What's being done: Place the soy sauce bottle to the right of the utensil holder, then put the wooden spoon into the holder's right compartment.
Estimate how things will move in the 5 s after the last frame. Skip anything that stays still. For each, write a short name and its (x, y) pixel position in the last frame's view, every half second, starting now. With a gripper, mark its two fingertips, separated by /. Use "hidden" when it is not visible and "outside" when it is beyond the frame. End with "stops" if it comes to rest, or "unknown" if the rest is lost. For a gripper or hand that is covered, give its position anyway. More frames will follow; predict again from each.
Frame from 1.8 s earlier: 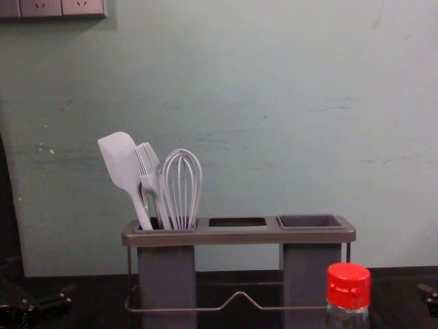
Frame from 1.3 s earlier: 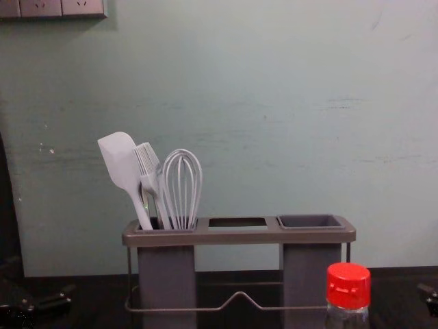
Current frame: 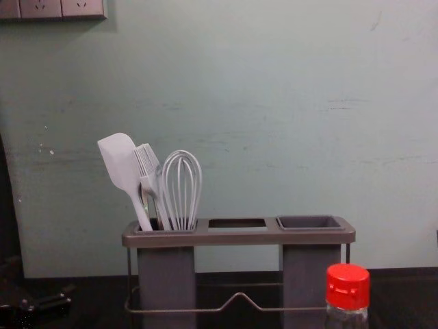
soy sauce bottle with red cap: (348, 303) (348, 303) (348, 303) (348, 303) (348, 303) (348, 303) (348, 302) (354, 299) (377, 294) (432, 300) (423, 291)
robot's right gripper: outside (429, 278)/outside (415, 313)/(436, 265) (362, 328)/(385, 275) (322, 321)/(354, 273) (311, 306)/(346, 263) (315, 301)/(342, 267) (324, 291)/(337, 275) (345, 266)/(358, 251) outside outside

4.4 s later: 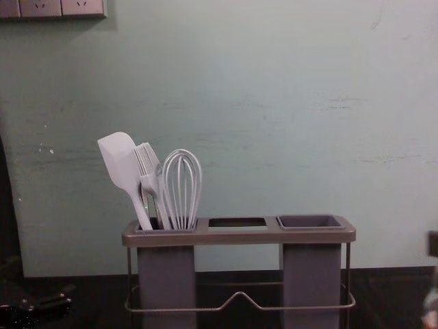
soy sauce bottle with red cap: (434, 302) (425, 293) (416, 285) (407, 276) (401, 275) (399, 275) (400, 276) (400, 276) (403, 276) stops
robot's right gripper: (432, 245)/outside outside (410, 229)/(422, 219) (387, 232)/(399, 222) (382, 229)/(394, 220) (380, 229)/(392, 220) (381, 231)/(392, 223) (381, 230)/(391, 222) (385, 232)/(395, 223) stops

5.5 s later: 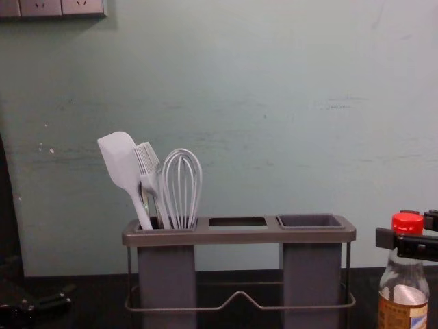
robot's right gripper: (379, 238)/(401, 219) (382, 237)/(408, 214) (397, 204)/(424, 181) (411, 148)/outside (404, 159)/(428, 129) (339, 285)/(367, 236) outside/(305, 276) outside outside outside outside

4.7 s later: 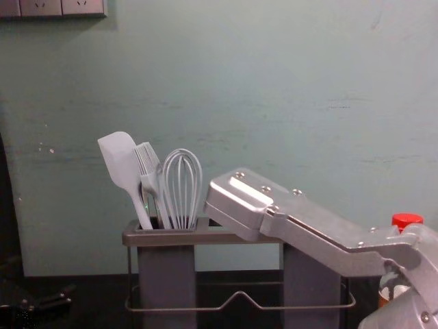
robot's right gripper: outside outside outside outside outside outside outside outside outside/(259, 319) (224, 246)/(272, 213) (239, 157)/(284, 133)

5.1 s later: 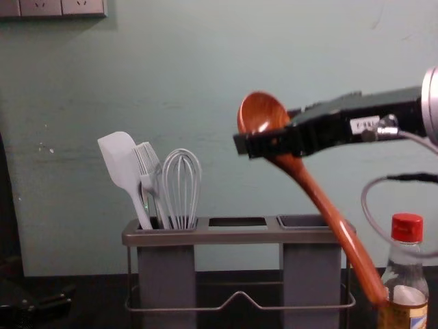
wooden spoon: (312, 191) (303, 166) (293, 142) (284, 123) (278, 136) (279, 152) (283, 165) (286, 178) (289, 189) (291, 197) (293, 206)
robot's right gripper: (242, 144)/(286, 120) (249, 108)/(288, 84) (237, 95)/(274, 74) (236, 86)/(273, 67) (232, 98)/(267, 80) (232, 115)/(268, 96) (237, 129)/(273, 111) (242, 142)/(277, 124) (246, 155)/(282, 137) (249, 163)/(285, 145) (251, 167)/(286, 149)

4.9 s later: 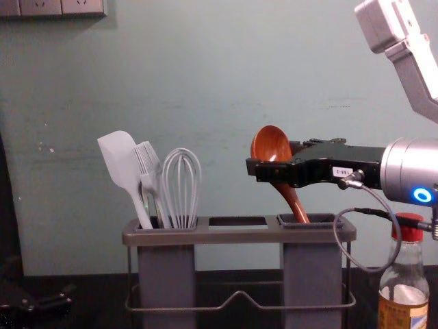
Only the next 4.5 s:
wooden spoon: (292, 202) (295, 222) stops
robot's right gripper: (251, 167)/(287, 149) (248, 169)/(290, 148) (248, 168)/(290, 147) (262, 141)/(307, 121) (327, 176)/(381, 159) (397, 212)/outside (422, 272)/outside (414, 285)/outside stops

